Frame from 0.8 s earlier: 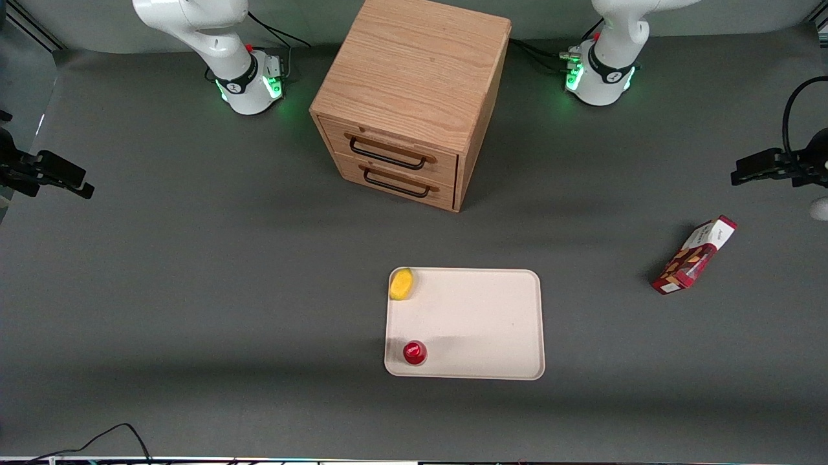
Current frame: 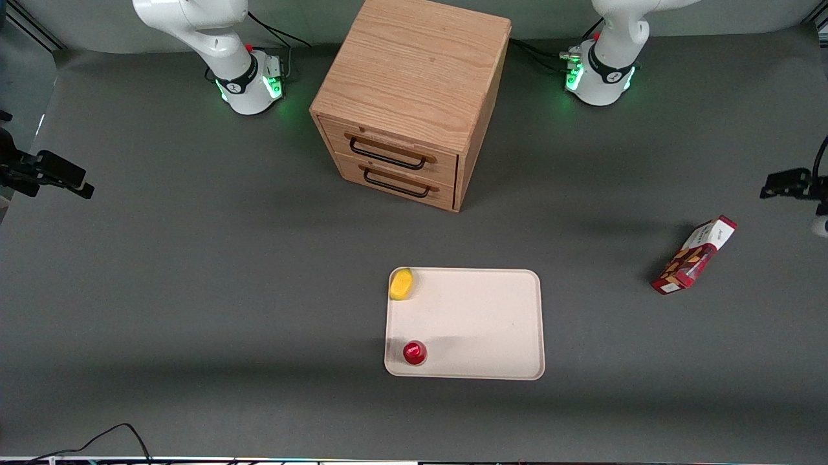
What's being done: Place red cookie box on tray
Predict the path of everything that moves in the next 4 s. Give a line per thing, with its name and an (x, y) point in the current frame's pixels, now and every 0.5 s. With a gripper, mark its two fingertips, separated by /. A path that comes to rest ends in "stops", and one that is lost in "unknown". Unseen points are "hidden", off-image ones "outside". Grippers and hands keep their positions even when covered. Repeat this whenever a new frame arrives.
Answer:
red cookie box: (695, 256) (703, 253) (710, 251) (718, 248) (621, 259) (548, 282) (525, 305) stops
right gripper: (761, 195)/(767, 178) (749, 212)/(755, 197) (738, 229)/(743, 215) (727, 247)/(731, 234) (618, 257)/(627, 249) (538, 281)/(552, 275) (524, 304)/(537, 296) (596, 267)/(600, 254) (673, 220)/(673, 203)

